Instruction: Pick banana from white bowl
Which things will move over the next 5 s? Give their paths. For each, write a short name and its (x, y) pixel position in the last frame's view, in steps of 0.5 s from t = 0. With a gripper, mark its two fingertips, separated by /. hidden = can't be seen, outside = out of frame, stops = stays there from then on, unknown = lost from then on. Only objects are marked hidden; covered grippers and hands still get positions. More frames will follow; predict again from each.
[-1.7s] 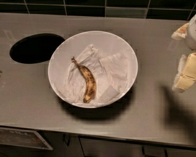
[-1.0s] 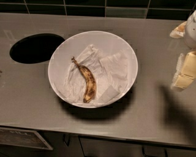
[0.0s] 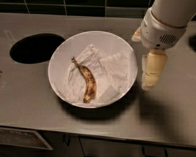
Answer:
robot gripper: (133, 40)/(146, 88) (123, 37)/(140, 86) (114, 35)/(133, 84) (104, 34)/(127, 82) (92, 38)/(123, 81) (90, 36)/(121, 80) (84, 37)/(121, 79) (80, 40)/(121, 79) (80, 42)/(125, 75) (80, 44)/(131, 69) (79, 47)/(133, 67)

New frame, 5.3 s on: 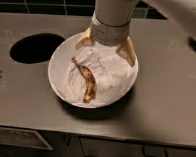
robot gripper: (77, 49)/(132, 66) (75, 49)/(131, 65) (69, 51)/(126, 62) (64, 55)/(121, 62) (62, 56)/(118, 63) (63, 57)/(116, 63) (69, 61)/(114, 66) (70, 66)/(113, 70) (71, 69)/(111, 72) (71, 71)/(109, 74) (71, 73)/(108, 75)

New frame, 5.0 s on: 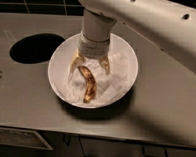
overripe spotted banana: (88, 81) (88, 81) (88, 81) (88, 81) (88, 81) (88, 81) (88, 81) (89, 81) (89, 80) (88, 78) (85, 75)
robot gripper: (71, 73)/(108, 75) (73, 74)/(107, 76) (76, 76)/(104, 78) (77, 77)/(103, 78) (77, 78)/(102, 79) (79, 79)/(101, 80) (82, 80)/(99, 81) (84, 80)/(98, 81) (85, 80)/(98, 80) (85, 77)/(97, 78) (82, 73)/(95, 74)

